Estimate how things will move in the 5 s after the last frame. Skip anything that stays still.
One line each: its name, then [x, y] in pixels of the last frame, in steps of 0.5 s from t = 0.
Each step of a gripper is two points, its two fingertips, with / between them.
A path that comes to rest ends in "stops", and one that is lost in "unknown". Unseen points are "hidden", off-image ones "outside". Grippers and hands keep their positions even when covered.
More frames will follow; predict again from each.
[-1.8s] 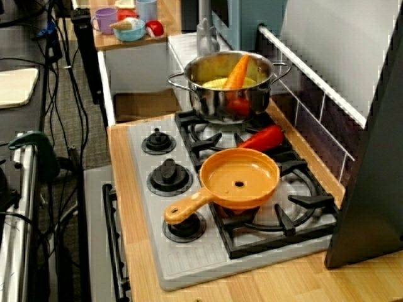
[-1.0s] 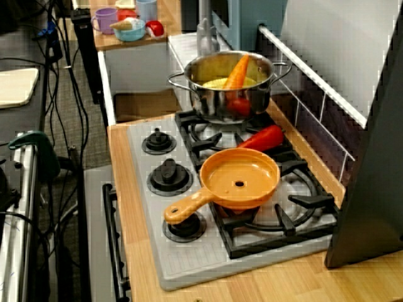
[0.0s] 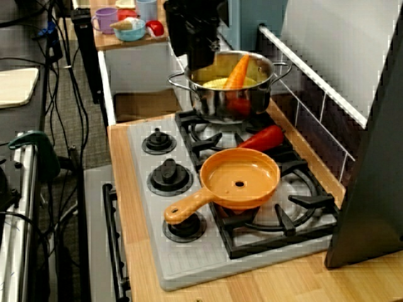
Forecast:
black robot gripper: [179, 54]/[201, 68] [189, 60]/[212, 78] [195, 64]/[220, 84] [218, 79]/[245, 101] [236, 91]/[264, 111] [247, 103]/[274, 117] [253, 123]/[276, 135] [242, 128]/[268, 144] [237, 130]/[263, 147] [236, 131]/[263, 147] [232, 133]/[263, 147]

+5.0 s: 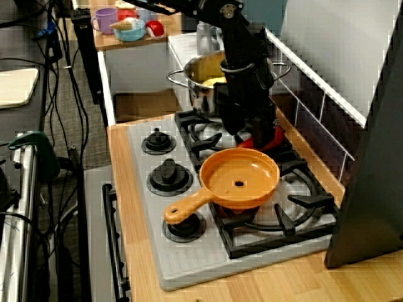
red chili pepper: [258, 141] [258, 141] [258, 141] [258, 141] [258, 141] [254, 140] [240, 130] [228, 115] [217, 100] [205, 91] [191, 108]
black robot gripper: [232, 133]/[263, 147] [234, 132]/[265, 146] [236, 132]/[269, 145] [241, 134]/[274, 146] [242, 142]/[275, 154] [243, 138]/[266, 149] [232, 125]/[253, 135] [220, 110]/[239, 120] [207, 95]/[226, 104] [194, 87]/[212, 96] [179, 104]/[197, 116]

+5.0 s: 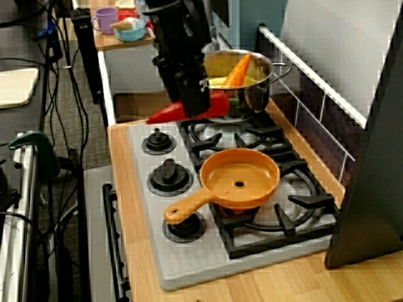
red chili pepper: [191, 108] [201, 132] [215, 150] [229, 173] [232, 178] stops
black robot gripper: [179, 104]/[197, 116] [190, 128]/[208, 141] [204, 145]/[224, 160] [203, 145]/[231, 161] [192, 128]/[217, 145] [177, 102]/[198, 120] [173, 73]/[185, 92] [189, 69]/[187, 91] [205, 65]/[188, 91] [209, 67]/[195, 92] [213, 68]/[202, 94]

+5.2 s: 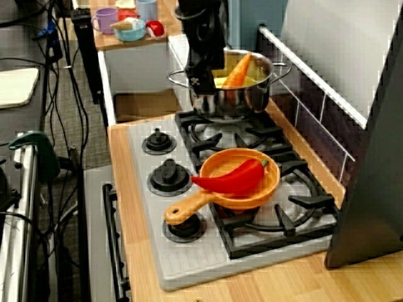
steel pot: [229, 85] [229, 85] [219, 85] [205, 87] [201, 92] [200, 98] [201, 103] stops
orange toy carrot: [235, 79] [235, 79] [226, 79] [209, 82] [205, 86] [204, 90] [204, 95] stops
yellow corn cob: [229, 86] [229, 86] [219, 86] [200, 88] [195, 92] [195, 97] [196, 101] stops
black robot gripper: [215, 69]/[205, 94] [212, 76]/[203, 104] [205, 81]/[199, 104] [194, 83]/[189, 103] [190, 88]/[184, 109] [189, 94]/[181, 115] [191, 101]/[181, 122] [193, 95]/[182, 122] [186, 84]/[184, 109] [177, 73]/[187, 94] [173, 66]/[190, 85]

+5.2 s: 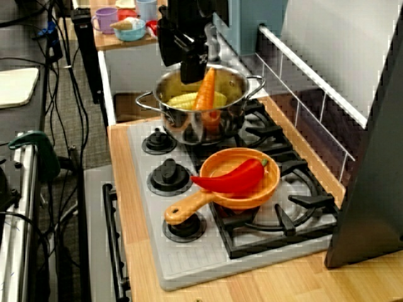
orange toy carrot: [204, 98] [204, 98] [204, 98] [204, 98] [204, 98] [204, 98] [204, 98] [204, 98] [202, 98] [198, 100] [194, 96]
black robot gripper: [171, 64]/[192, 82] [171, 62]/[199, 76] [169, 66]/[201, 77] [172, 75]/[207, 83] [175, 84]/[213, 89] [179, 90]/[218, 93] [185, 93]/[222, 95] [188, 97]/[225, 100] [187, 101]/[219, 106] [187, 101]/[213, 105] [184, 96]/[209, 101]

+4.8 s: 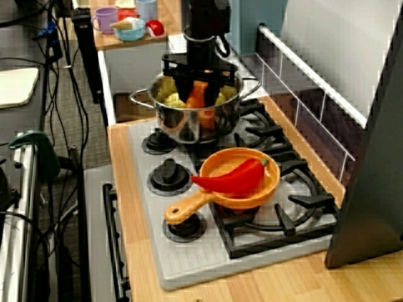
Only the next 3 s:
orange toy carrot: [196, 100] [192, 91] [193, 79] [195, 67] [198, 57] [197, 53] [196, 54]
black robot gripper: [184, 101]/[210, 106] [183, 88]/[209, 93] [185, 73]/[211, 78] [187, 60]/[214, 65] [191, 52]/[218, 57] [192, 45]/[219, 51] [191, 45]/[219, 53]

